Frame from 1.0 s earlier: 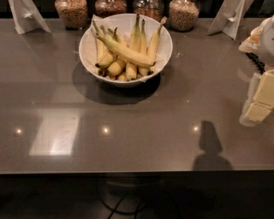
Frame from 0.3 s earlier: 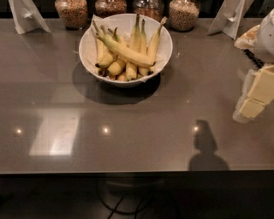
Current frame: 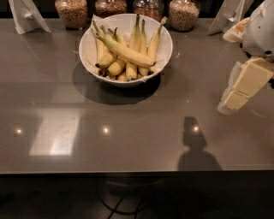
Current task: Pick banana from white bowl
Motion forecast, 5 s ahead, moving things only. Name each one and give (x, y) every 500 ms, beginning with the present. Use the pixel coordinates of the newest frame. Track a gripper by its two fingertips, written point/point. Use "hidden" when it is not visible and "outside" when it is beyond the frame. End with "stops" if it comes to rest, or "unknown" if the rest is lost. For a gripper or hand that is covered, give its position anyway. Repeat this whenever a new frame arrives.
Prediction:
yellow banana: (125, 52) (125, 52) (125, 52) (125, 52) (125, 52) (125, 52) (125, 52) (125, 52) (125, 52) (128, 51) (134, 47)
robot gripper: (224, 111)/(224, 37) (188, 94)/(197, 27) (144, 73)/(162, 21) (139, 73)/(157, 22) (126, 71)/(144, 24) (120, 66)/(137, 29) (114, 61)/(129, 34) (118, 62)/(131, 38) (123, 65)/(135, 42) (128, 63)/(137, 46) (132, 58)/(140, 44)

